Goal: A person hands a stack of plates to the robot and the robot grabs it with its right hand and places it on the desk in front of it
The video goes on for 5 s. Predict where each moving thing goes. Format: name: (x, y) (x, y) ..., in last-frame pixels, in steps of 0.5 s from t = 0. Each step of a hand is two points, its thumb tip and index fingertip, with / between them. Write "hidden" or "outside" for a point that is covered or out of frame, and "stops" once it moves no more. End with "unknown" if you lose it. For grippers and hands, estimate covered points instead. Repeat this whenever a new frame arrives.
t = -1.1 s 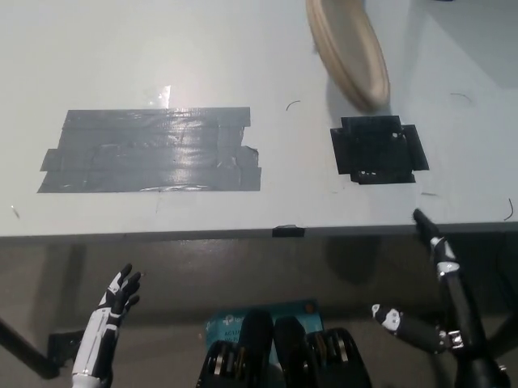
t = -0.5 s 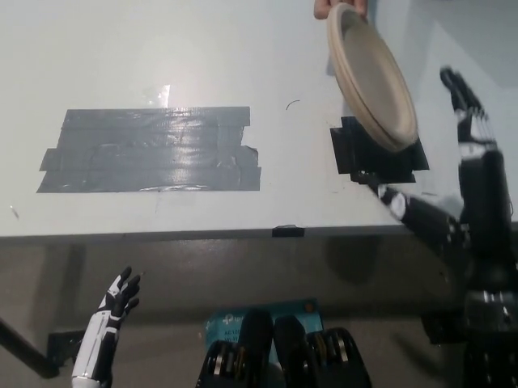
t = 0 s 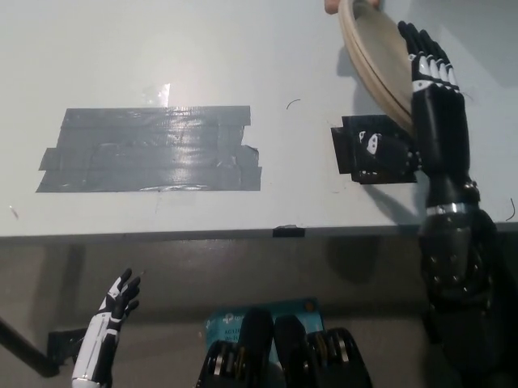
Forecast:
stack of beige paper plates: (385, 64) (373, 63) (369, 61) (366, 68) (370, 71) (407, 37) (413, 58) (398, 114) (384, 116) (381, 117) (380, 120)
left robot hand: (137, 303)/(130, 270) (137, 303)/(130, 270) (137, 302)/(131, 269) (138, 300)/(131, 267) (138, 299)/(131, 266) (139, 300)/(131, 267) (139, 303)/(131, 269) (139, 306)/(132, 272) (139, 312)/(132, 277) (140, 317)/(132, 281) (141, 321)/(133, 285)
right robot hand: (360, 135)/(401, 23) (361, 129)/(392, 31) (361, 118)/(381, 41) (353, 106)/(364, 62) (357, 90)/(387, 67) (391, 52)/(429, 34) (400, 75)/(427, 53) (388, 135)/(391, 110) (371, 152)/(365, 107) (372, 152)/(367, 68) (381, 156)/(381, 52)
human hand: (376, 6)/(350, 11) (366, 6)/(337, 11) (359, 6)/(330, 11) (351, 13)/(332, 26) (346, 19)/(346, 57) outside outside outside outside outside outside

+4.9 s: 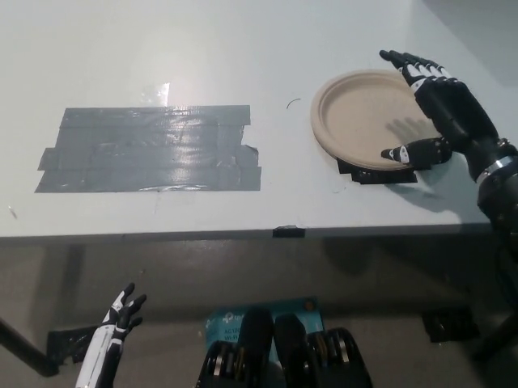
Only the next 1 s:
right robot hand: (383, 154)/(381, 53) (375, 165)/(382, 48) (363, 280)/(361, 124)

